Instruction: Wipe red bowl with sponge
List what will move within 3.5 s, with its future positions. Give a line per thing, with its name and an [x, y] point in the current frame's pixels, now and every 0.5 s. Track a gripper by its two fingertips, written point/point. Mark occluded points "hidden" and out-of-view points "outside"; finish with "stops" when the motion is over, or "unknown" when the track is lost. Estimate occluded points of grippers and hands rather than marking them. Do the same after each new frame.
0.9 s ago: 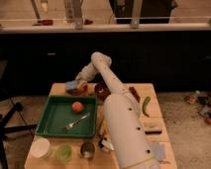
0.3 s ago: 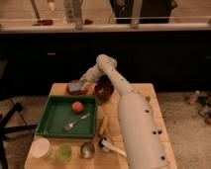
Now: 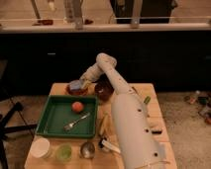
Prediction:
blue sponge: [76, 85] [75, 84] [72, 87] [75, 88] [77, 87] [76, 85] [74, 86] [71, 87]
robot's right gripper: [81, 87]/[80, 83] [79, 85]/[79, 81] [76, 88]/[75, 84] [79, 90]/[79, 86] [82, 88]/[82, 84] [81, 86]/[80, 82] [80, 87]/[79, 83] [76, 89]/[75, 85]

